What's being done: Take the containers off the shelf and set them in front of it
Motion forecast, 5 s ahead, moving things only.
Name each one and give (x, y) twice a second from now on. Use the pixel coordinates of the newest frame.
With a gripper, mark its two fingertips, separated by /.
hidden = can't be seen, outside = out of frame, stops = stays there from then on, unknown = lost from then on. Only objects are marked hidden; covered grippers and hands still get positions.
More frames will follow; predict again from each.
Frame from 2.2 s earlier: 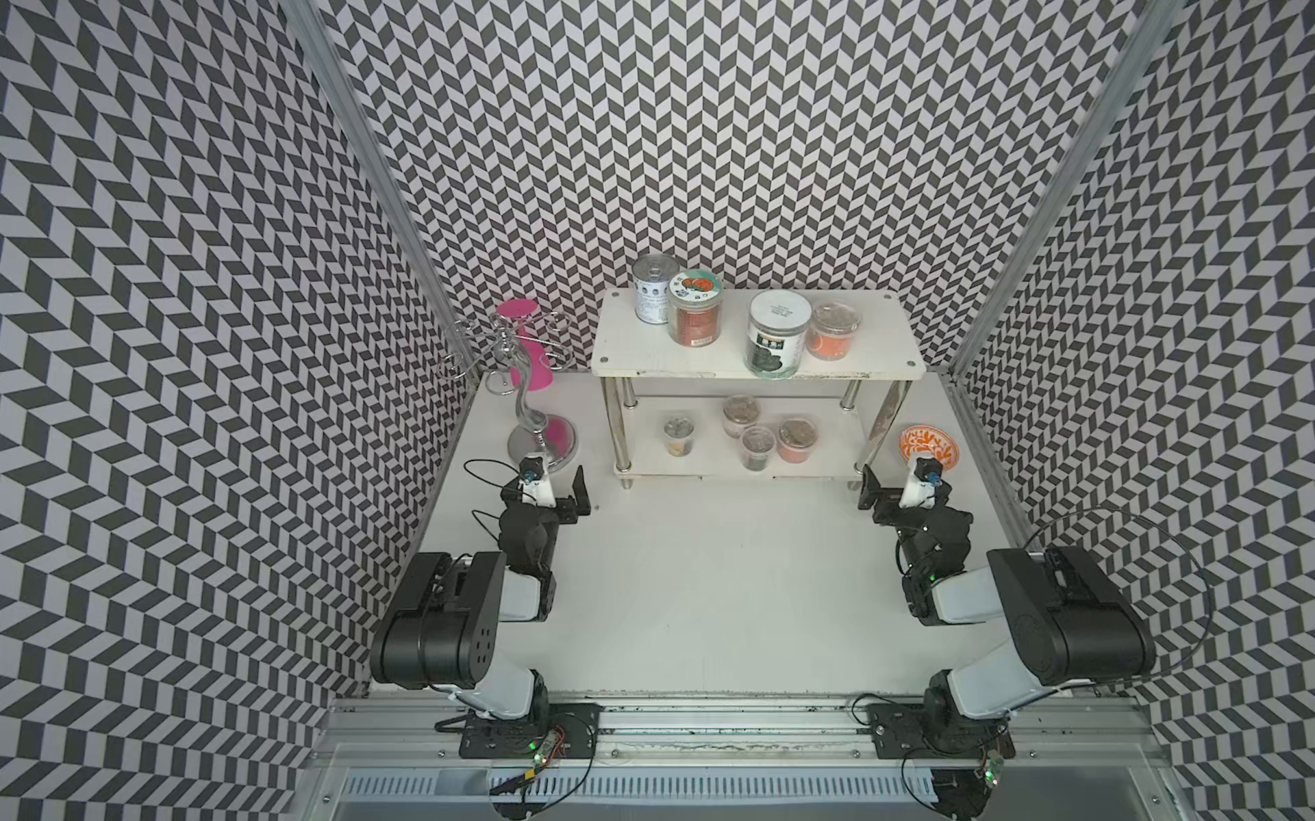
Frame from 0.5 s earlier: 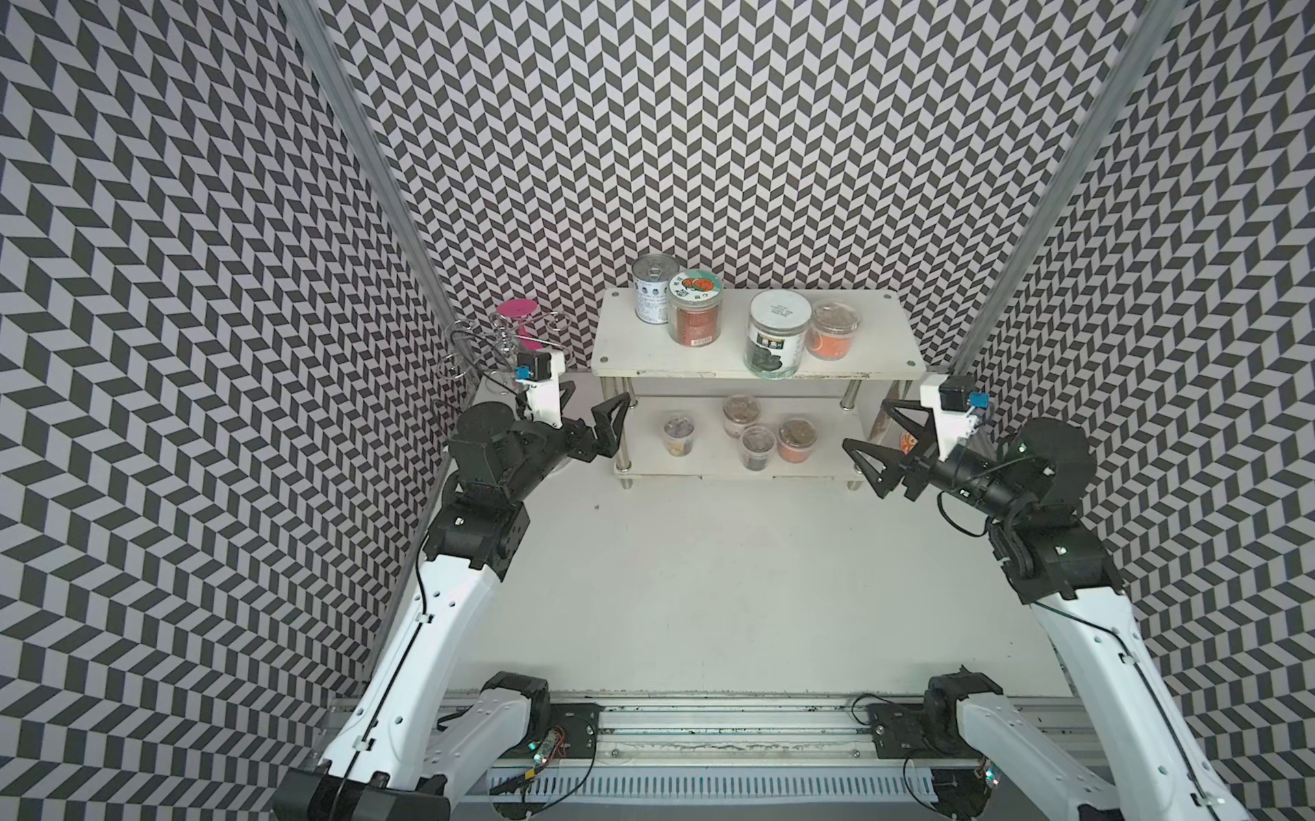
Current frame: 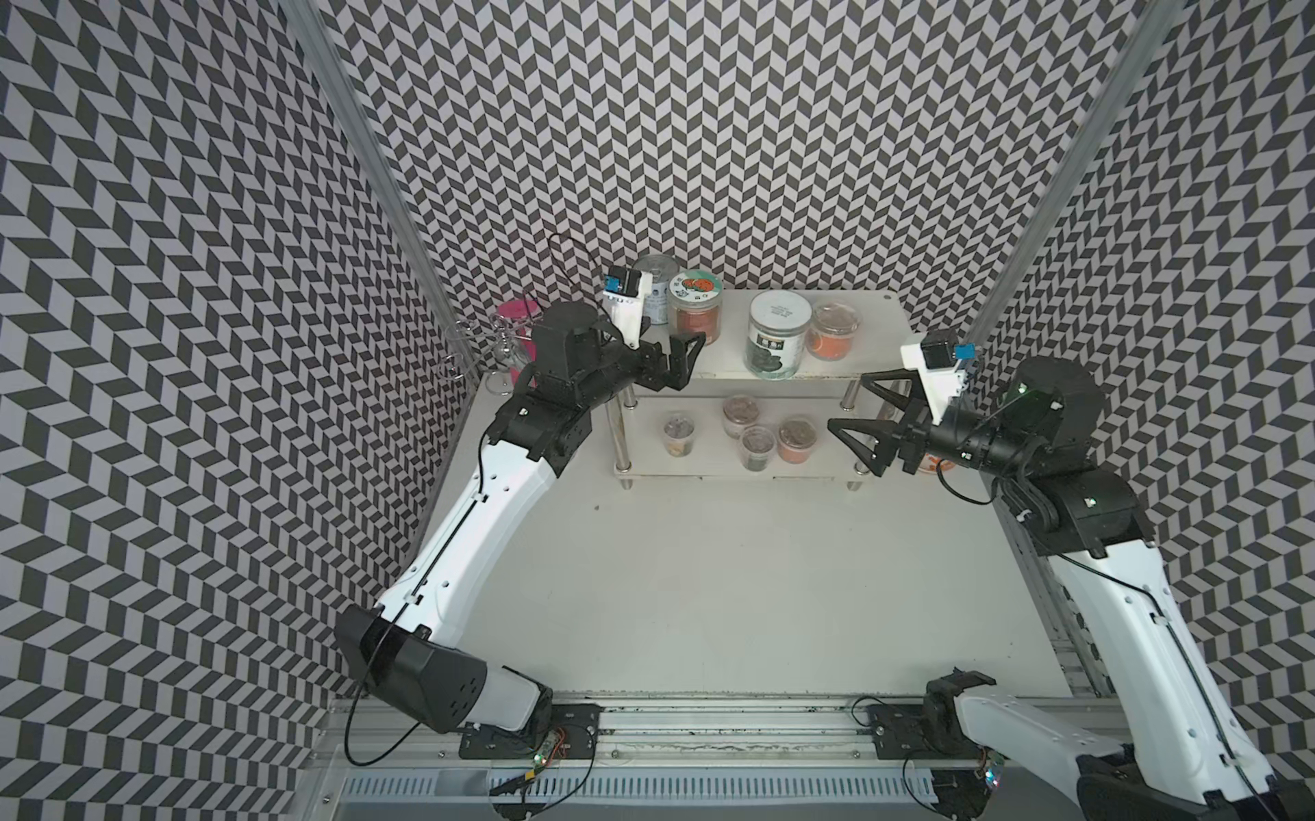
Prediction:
jar with colourful picture lid: (697, 308) (697, 308) (697, 308) (698, 309) (689, 319) (670, 339) (674, 458) (662, 509) (649, 534) stops
robot's left gripper: (648, 320)/(701, 335) (660, 309)/(716, 319) (667, 307)/(722, 317) (672, 304)/(719, 312) (668, 314)/(714, 324) (645, 337)/(693, 351) (648, 454)/(691, 472) (635, 512)/(675, 524) (626, 536)/(666, 544) (623, 541)/(667, 548) (613, 534)/(663, 538)

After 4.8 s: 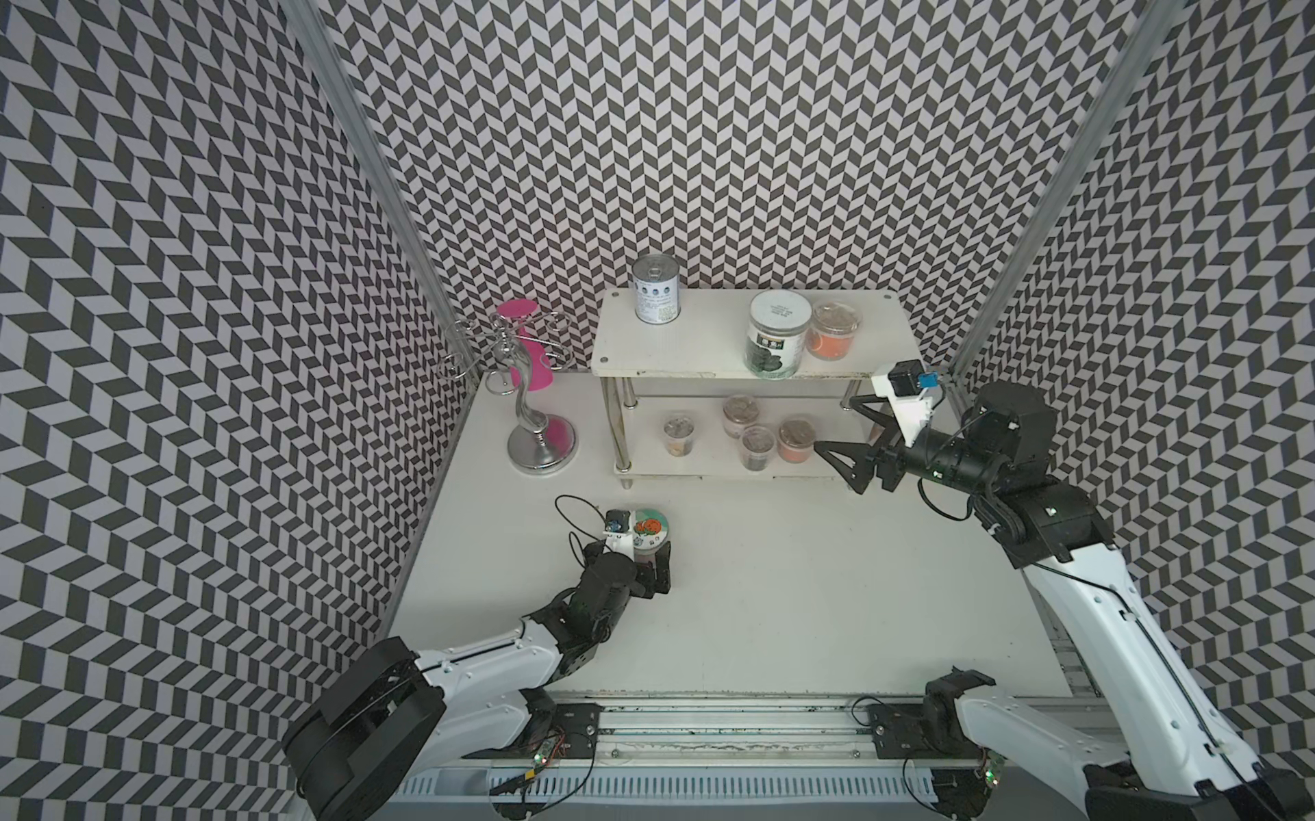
silver tin can: (655, 287) (655, 287) (655, 287) (655, 287) (656, 287) (660, 289) (680, 361) (713, 544) (726, 542) stops
robot's left gripper: (618, 539)/(668, 545) (598, 492)/(654, 495) (583, 328)/(650, 337) (620, 278)/(675, 292) (637, 272)/(684, 285) (645, 274)/(683, 286) (661, 342)/(704, 364) (698, 523)/(734, 548) (710, 530)/(745, 552) (717, 523)/(752, 542) (712, 521)/(751, 541)

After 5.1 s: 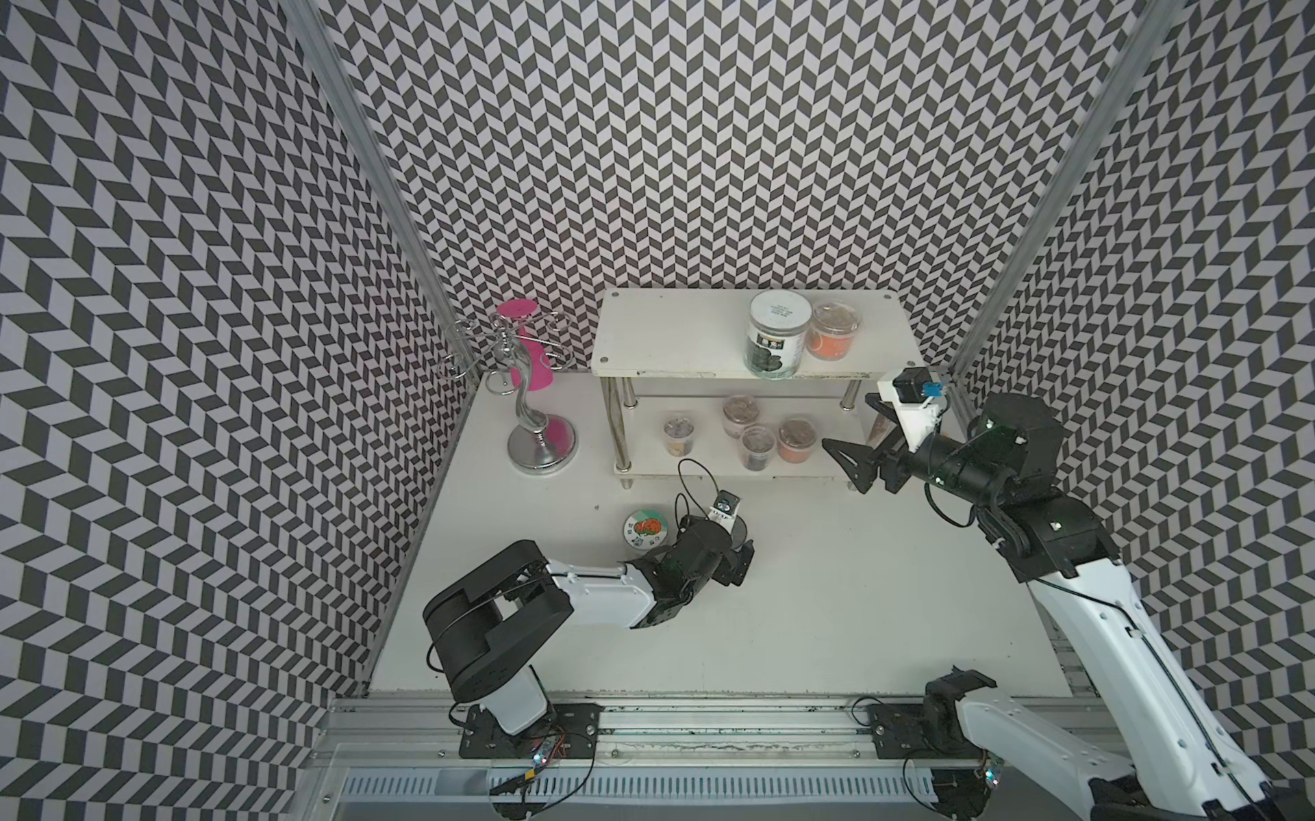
large white-lidded jar: (777, 333) (777, 333) (777, 333) (776, 332) (775, 329) (773, 339) (795, 452) (804, 516) (801, 532) stops
robot's left gripper: (710, 521)/(751, 543) (702, 511)/(749, 534) (707, 470)/(758, 501) (698, 461)/(745, 496) (698, 459)/(745, 495) (692, 455)/(739, 489) (687, 452)/(732, 486) (689, 455)/(733, 490) (685, 466)/(728, 500) stops
robot's right gripper: (823, 441)/(865, 399) (823, 438)/(864, 397) (800, 380)/(839, 341) (759, 335)/(806, 305) (752, 320)/(797, 295) (749, 334)/(790, 306) (786, 444)/(821, 404) (784, 534)/(822, 514) (782, 529)/(823, 516) (779, 529)/(822, 514) (783, 525)/(831, 508)

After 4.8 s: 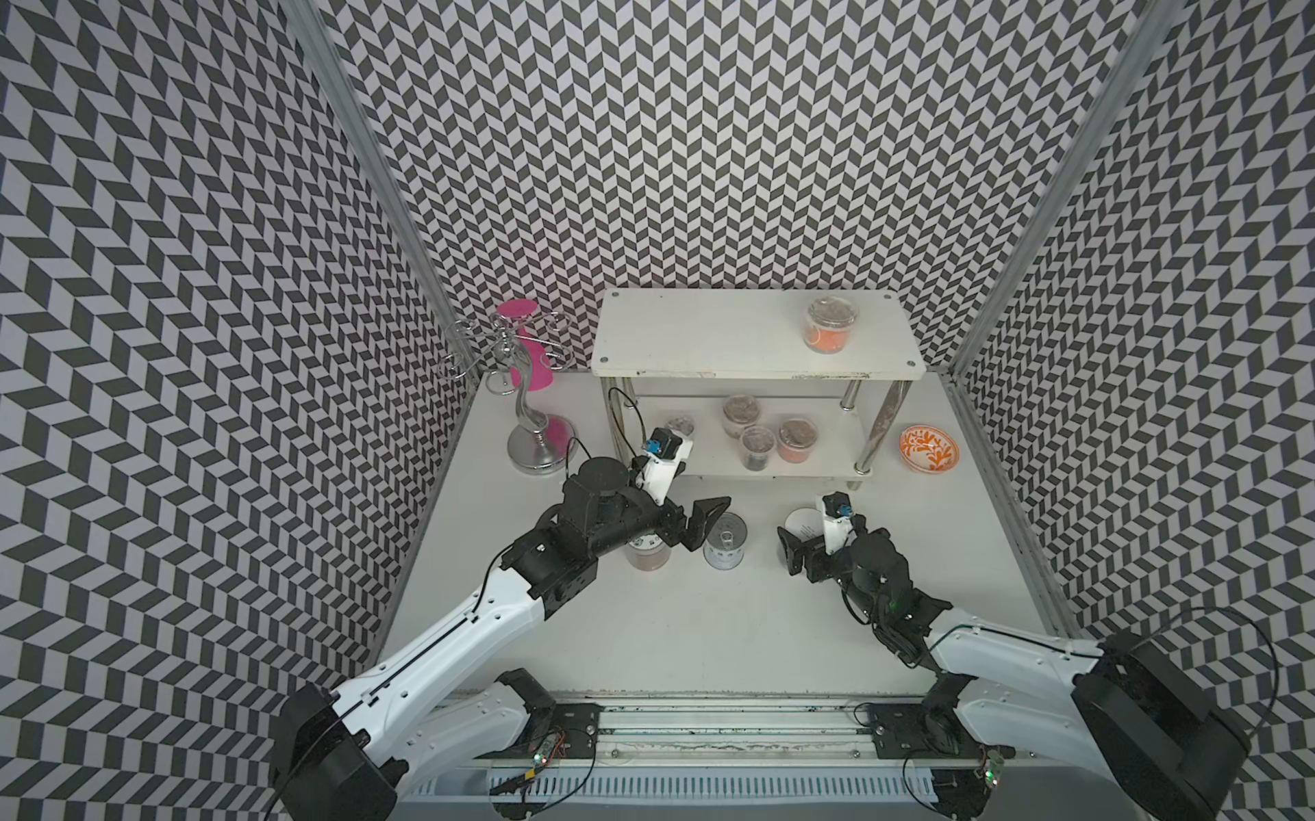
clear tub with orange contents: (830, 324) (830, 324) (830, 324) (830, 324) (830, 324) (834, 322) (839, 321) (868, 374) (869, 488) (871, 538) hidden
robot's right gripper: (779, 529)/(826, 511) (797, 485)/(850, 470) (835, 331)/(900, 309) (812, 318)/(865, 299) (805, 320)/(856, 301) (808, 314)/(853, 297) (813, 311)/(854, 296) (836, 364)/(877, 341) (837, 488)/(873, 471) (844, 525)/(883, 526) (844, 522)/(883, 530)

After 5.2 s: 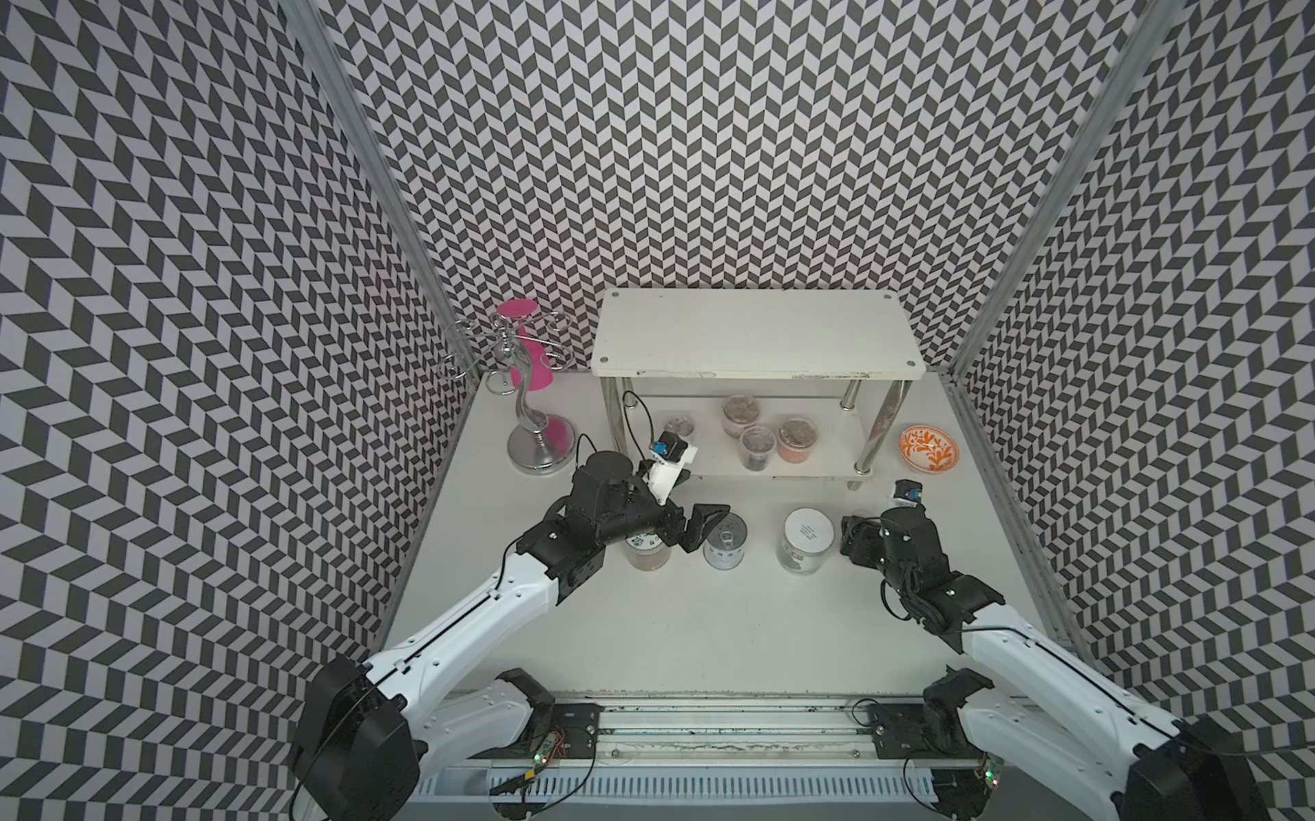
robot's left gripper: (690, 474)/(728, 509) (687, 478)/(725, 512) (685, 481)/(722, 515) (682, 483)/(720, 516) (676, 480)/(715, 511) (648, 478)/(697, 489) (658, 461)/(707, 461) (658, 447)/(706, 445) (658, 433)/(703, 435) (660, 425)/(699, 428) (664, 424)/(698, 428)
robot's right gripper: (845, 520)/(884, 530) (856, 526)/(896, 542) (862, 525)/(907, 547) (864, 522)/(911, 546) (873, 495)/(926, 523) (843, 489)/(897, 482) (807, 512)/(851, 480) stops

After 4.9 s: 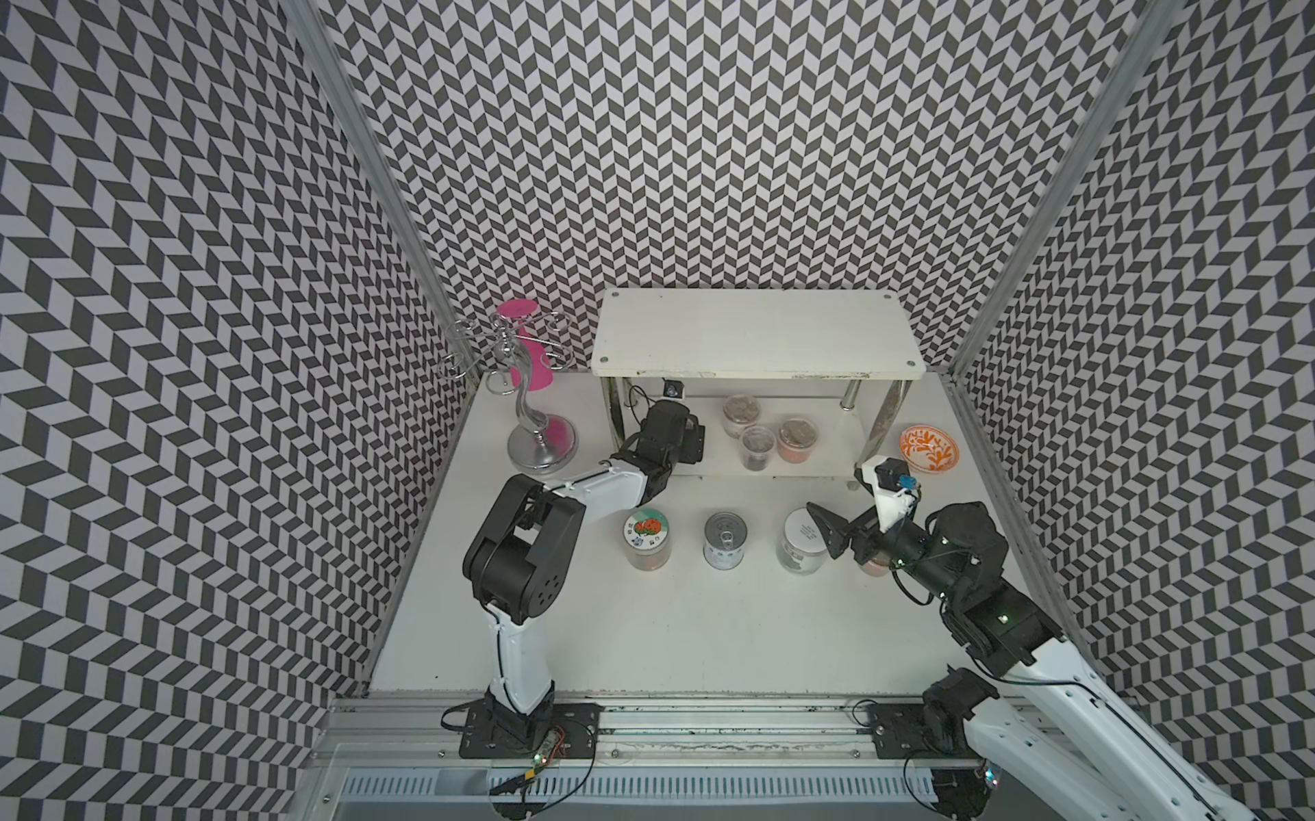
small clear lidded cup: (684, 431) hidden hidden hidden hidden hidden hidden (639, 612) stops
robot's left gripper: (664, 424)/(698, 429) (670, 423)/(705, 429) (698, 480)/(737, 494) (667, 578)/(705, 592) (632, 602)/(672, 607) (619, 604)/(664, 608) (621, 587)/(676, 593) (639, 513)/(694, 524) (715, 454)/(760, 478) (737, 439)/(779, 461) (739, 431)/(777, 451)

